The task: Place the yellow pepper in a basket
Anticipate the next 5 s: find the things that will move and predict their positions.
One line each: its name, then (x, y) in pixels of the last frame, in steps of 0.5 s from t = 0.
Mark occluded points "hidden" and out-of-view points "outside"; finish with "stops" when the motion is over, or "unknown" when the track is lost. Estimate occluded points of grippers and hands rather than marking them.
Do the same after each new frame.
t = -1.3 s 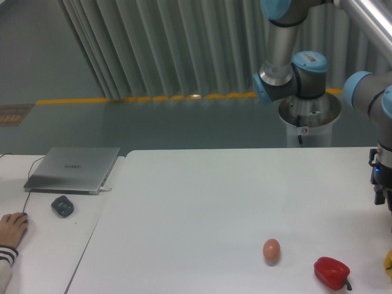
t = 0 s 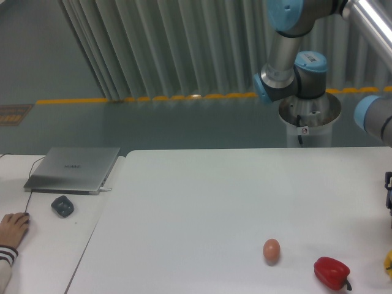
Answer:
yellow bell pepper: (391, 265) (391, 265) (391, 265) (390, 257) (389, 241) (388, 225) hidden hidden hidden hidden hidden

